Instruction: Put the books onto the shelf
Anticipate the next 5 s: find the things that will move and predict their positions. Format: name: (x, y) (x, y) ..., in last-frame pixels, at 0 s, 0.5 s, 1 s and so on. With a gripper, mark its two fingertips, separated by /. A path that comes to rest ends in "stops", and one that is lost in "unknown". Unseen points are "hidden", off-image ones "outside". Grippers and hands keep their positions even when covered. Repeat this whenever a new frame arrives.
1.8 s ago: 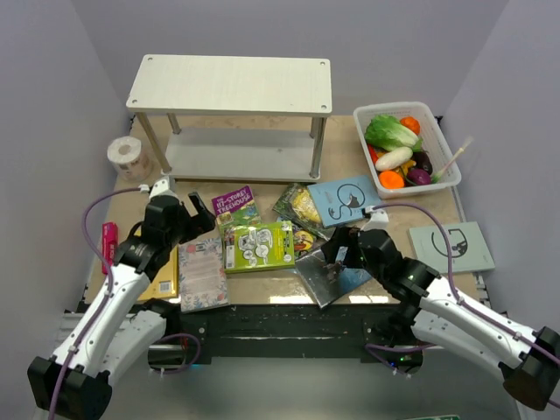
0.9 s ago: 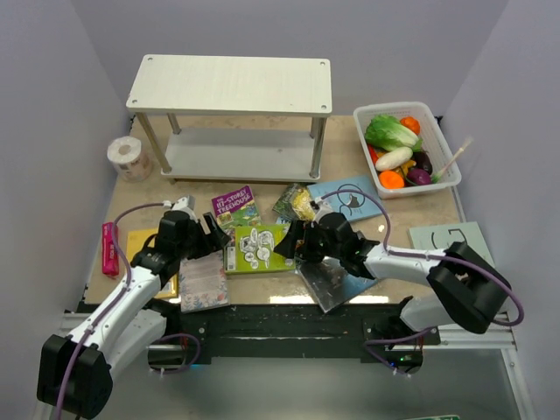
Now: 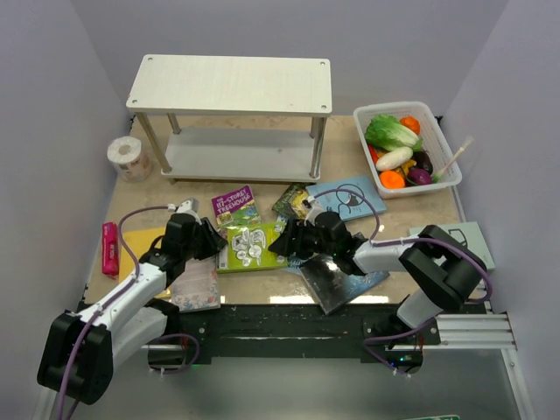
lime green book: (252, 248) (255, 249) (257, 250) (260, 253) (264, 257) (269, 261) (275, 260) (276, 258) (277, 262) (282, 270) (284, 274)
light blue Treehouse book: (296, 246) (291, 244) (286, 243) stops
robot's left gripper: (219, 246)/(227, 243) (233, 247)/(239, 245) (236, 246)/(241, 244) (230, 239)/(235, 237) (233, 247)/(237, 245) (218, 228)/(235, 222) (219, 243)/(240, 237) (238, 251)/(248, 248) (242, 256)/(253, 252) (231, 245)/(250, 239) (236, 237)/(255, 233)
robot's right gripper: (269, 249)/(283, 249) (280, 260)/(301, 260) (281, 263)/(302, 263) (277, 260)/(287, 260) (288, 273)/(292, 273) (297, 256)/(300, 255) (303, 247)/(307, 247) (302, 249)/(305, 250) (304, 247)/(307, 248) (317, 254)/(321, 255) (315, 249)/(339, 253)

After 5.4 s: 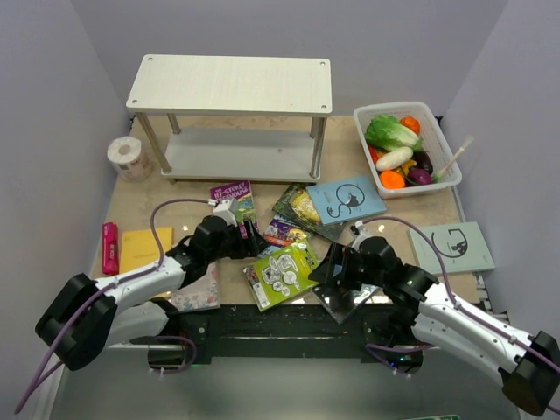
lime green book: (284, 274) (284, 273) (287, 270) (298, 264) (307, 263) (294, 180) (284, 45) (259, 78) (257, 94) (262, 98) (261, 97)
robot's left gripper: (250, 244)/(268, 242) (258, 259)/(269, 259) (266, 260)/(272, 260) (278, 259)/(283, 258) (258, 253)/(273, 253) (220, 231)/(236, 227) (211, 233)/(227, 229) (212, 233)/(228, 229) (216, 232)/(232, 228) (244, 165)/(252, 163) (255, 141)/(259, 140)
robot's right gripper: (309, 277)/(329, 281) (301, 279)/(321, 284) (296, 266)/(314, 273) (303, 265)/(312, 268) (311, 262)/(315, 263) (294, 176)/(298, 178) (288, 42)/(290, 50) (259, 88)/(261, 95) (252, 78)/(264, 105) (265, 97)/(282, 115) (264, 102)/(275, 114)

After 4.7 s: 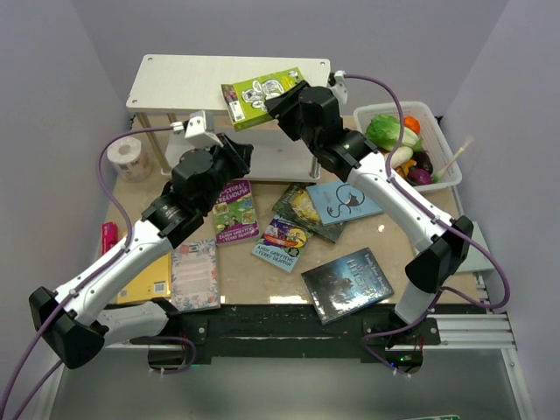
lime green book: (264, 98) (258, 96) (264, 85) stops
robot's left gripper: (248, 146)/(252, 146) (252, 130)/(255, 129) (244, 109)/(247, 108) (216, 94)/(224, 92) (204, 78)/(212, 75) (207, 83)/(214, 80) (215, 88)/(220, 86) (160, 102)/(174, 92) (225, 226)/(248, 222) (233, 250)/(252, 246) (239, 247)/(256, 243)
robot's right gripper: (268, 102)/(279, 114) (263, 103)/(275, 115) (264, 102)/(290, 118) (300, 95)/(319, 99) (307, 95)/(308, 95) (316, 93)/(316, 93) (309, 94)/(310, 95) (330, 110)/(357, 120) (317, 232)/(339, 234) (315, 245)/(332, 253) (322, 239)/(335, 251)

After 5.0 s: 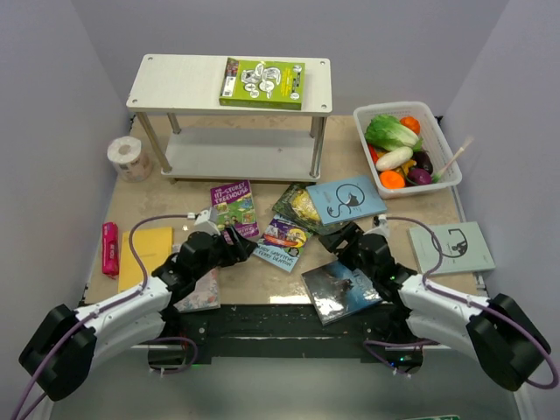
light blue Treehouse book: (283, 242) (278, 239) (277, 237) (286, 241) (270, 248) (265, 262) (264, 269) (258, 227) (250, 169) (247, 151) (252, 152)
robot's left gripper: (239, 248)/(256, 244) (244, 244)/(261, 239) (249, 242)/(252, 241) (259, 251)/(260, 251) (230, 231)/(252, 227) (224, 235)/(240, 240) (235, 237)/(247, 250) (238, 230)/(239, 235) (212, 151)/(216, 151) (207, 140)/(209, 140) (212, 141)/(215, 141)
robot's right gripper: (320, 238)/(334, 250) (277, 249)/(294, 253) (274, 248)/(290, 253) (286, 251)/(288, 253) (278, 271)/(282, 270) (279, 285)/(281, 282) (281, 289)/(281, 286) (279, 258)/(288, 244) (307, 209)/(317, 207) (297, 196)/(302, 197) (288, 196)/(293, 193)

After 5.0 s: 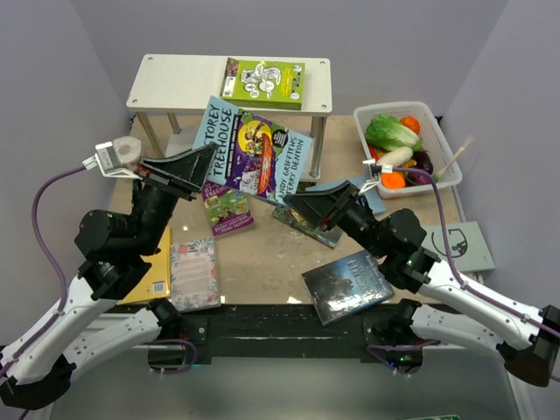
light blue Treehouse book: (252, 152) (248, 151) (253, 117) (271, 52) (264, 65) (276, 69) (273, 71) (277, 77) stops
robot's left gripper: (213, 141)/(215, 141) (213, 142)/(215, 142) (201, 148)/(219, 144) (154, 168)/(178, 150) (154, 166)/(183, 150) (165, 162)/(196, 148) (166, 161)/(197, 147) (170, 162)/(201, 148) (175, 160)/(207, 147) (197, 85)/(215, 77) (200, 65)/(200, 64)
robot's right gripper: (285, 196)/(291, 193) (278, 179)/(279, 178) (282, 150)/(284, 149) (309, 63)/(312, 65) (291, 81)/(293, 84) (306, 77)/(308, 79) (302, 76)/(304, 79) (305, 75)/(315, 87) (327, 82)/(335, 88) (339, 86)/(339, 86) (335, 91)/(335, 91)

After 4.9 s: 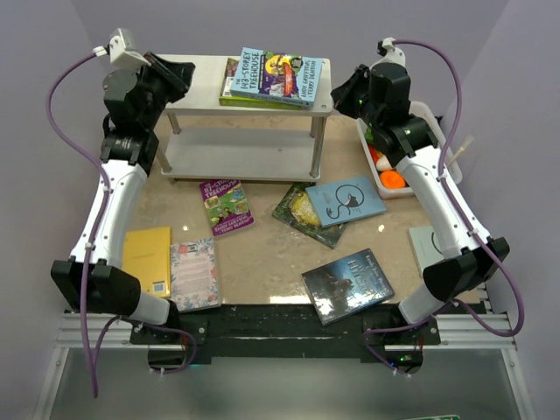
light blue Treehouse book: (277, 77) (277, 77) (276, 77) (271, 76) (265, 76) stops
robot's left gripper: (191, 65)/(193, 64) (219, 69)/(220, 68) (220, 58)/(221, 57) (227, 66)/(228, 65) (228, 67)/(229, 66) (228, 68)/(229, 67) (228, 67)/(229, 66) (208, 65)/(212, 61) (197, 76)/(202, 71) (218, 77)/(222, 73) (193, 78)/(198, 72)
robot's right gripper: (335, 92)/(335, 92) (323, 92)/(330, 95) (313, 87)/(320, 91) (307, 84)/(314, 88) (299, 84)/(306, 87) (297, 82)/(304, 85) (297, 81)/(303, 84) (299, 81)/(309, 86) (329, 93)/(336, 96) (327, 99)/(333, 102) (324, 96)/(330, 98)

